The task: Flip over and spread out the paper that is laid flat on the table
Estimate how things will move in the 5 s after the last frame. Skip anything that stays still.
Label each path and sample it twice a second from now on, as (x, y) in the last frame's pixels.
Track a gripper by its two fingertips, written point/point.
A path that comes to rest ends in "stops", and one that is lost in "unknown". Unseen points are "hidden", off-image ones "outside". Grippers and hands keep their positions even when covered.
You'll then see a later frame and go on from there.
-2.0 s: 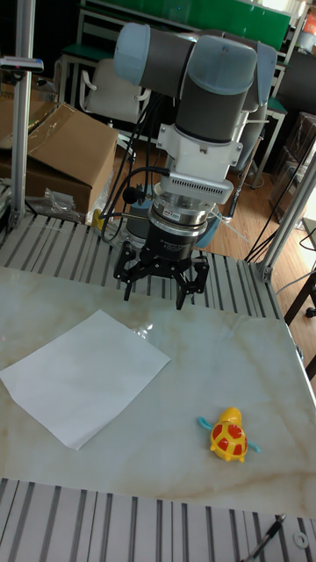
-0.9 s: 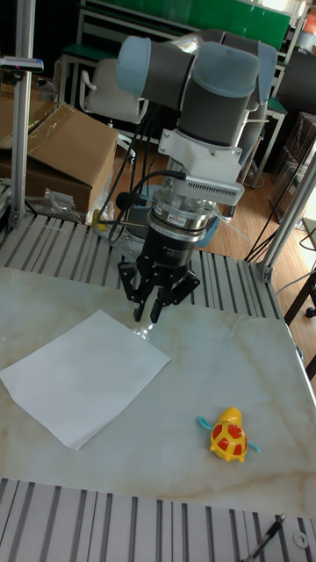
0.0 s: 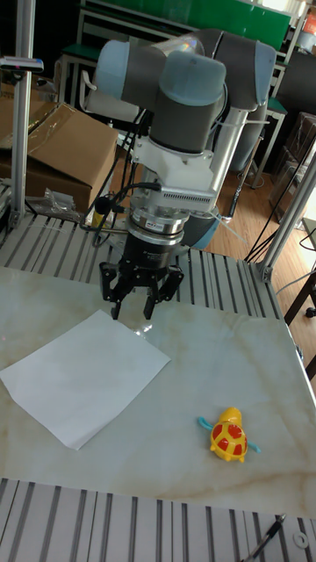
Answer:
black two-finger gripper: (115, 318)/(148, 319) (98, 320)/(129, 320) (80, 321)/(109, 322) (65, 323)/(93, 323) (50, 328)/(80, 328) (40, 336)/(72, 335) (39, 340)/(72, 339) (37, 340)/(70, 340) (22, 343)/(55, 343) (10, 348)/(44, 348) (6, 352)/(39, 352)

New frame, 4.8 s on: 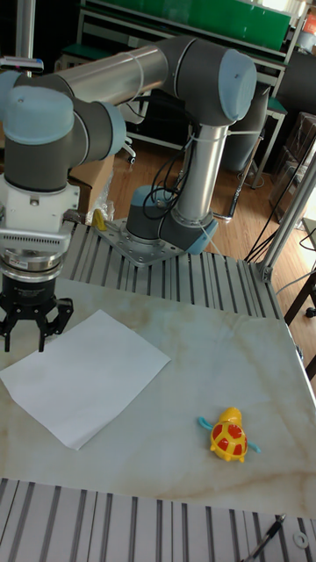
black two-finger gripper: (7, 351)/(41, 351) (4, 354)/(35, 354) (2, 356)/(30, 356) (0, 360)/(25, 359) (0, 365)/(20, 364) (0, 372)/(15, 371) (0, 375)/(17, 374) (0, 377)/(20, 376) (0, 378)/(21, 377) (0, 380)/(23, 379) (0, 381)/(23, 381)

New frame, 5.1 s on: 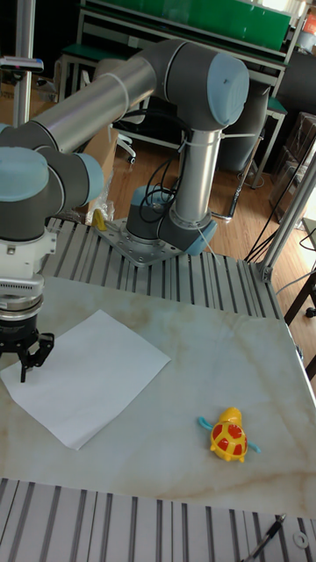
white paper sheet: (83, 377) (83, 377) (83, 376) (83, 374) (84, 369) (87, 362) (87, 353) (85, 345) (85, 331) (80, 320) (76, 308)
black two-finger gripper: (0, 382)/(23, 382) (4, 381)/(18, 381) (10, 378)/(14, 378) (15, 366)/(19, 366) (22, 352)/(27, 352) (34, 333)/(39, 334) (41, 319)/(45, 320) (44, 308)/(48, 309) (52, 290)/(57, 291) (54, 272)/(59, 272) (57, 255)/(61, 256)

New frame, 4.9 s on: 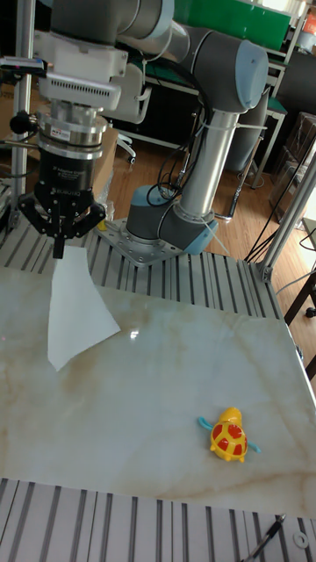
white paper sheet: (77, 311) (73, 297) (69, 283) (65, 270) (66, 275) (76, 277) (88, 280) (84, 281) (80, 281) (60, 278) (48, 283)
black two-finger gripper: (56, 257)/(60, 258) (61, 246)/(66, 247) (66, 236)/(71, 236) (72, 225)/(77, 225) (77, 226)/(81, 226) (84, 227)/(89, 227) (94, 228)/(99, 229) (89, 228)/(94, 229) (84, 228)/(89, 229) (67, 224)/(72, 225) (63, 229)/(68, 230)

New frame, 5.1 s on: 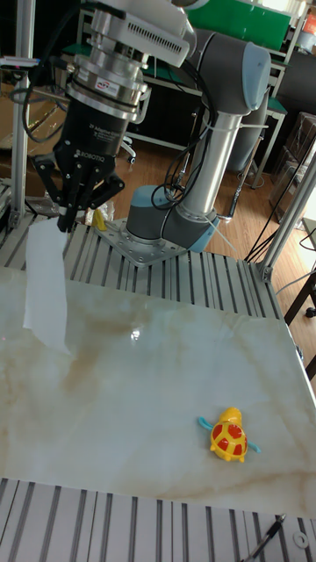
white paper sheet: (46, 284) (58, 300) (70, 315) (79, 325) (82, 328) (89, 340) (98, 359) (101, 369) (101, 373) (102, 378) (102, 379)
black two-finger gripper: (63, 231)/(68, 232) (75, 242)/(80, 243) (87, 253)/(92, 254) (96, 261)/(101, 262) (101, 264)/(107, 265) (95, 263)/(117, 263) (81, 260)/(131, 257) (82, 255)/(131, 252) (91, 249)/(122, 247) (100, 242)/(113, 242) (101, 251)/(106, 251)

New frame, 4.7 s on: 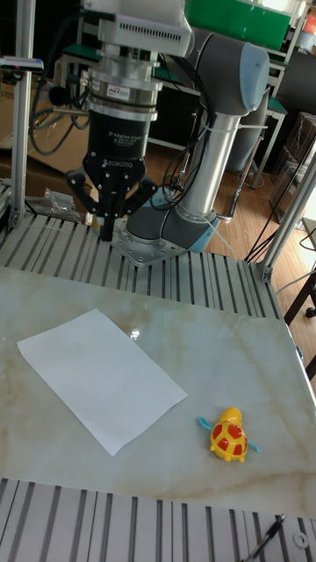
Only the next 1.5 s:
black two-finger gripper: (104, 240)/(109, 240) (100, 258)/(104, 258) (96, 277)/(101, 277) (94, 293)/(99, 294)

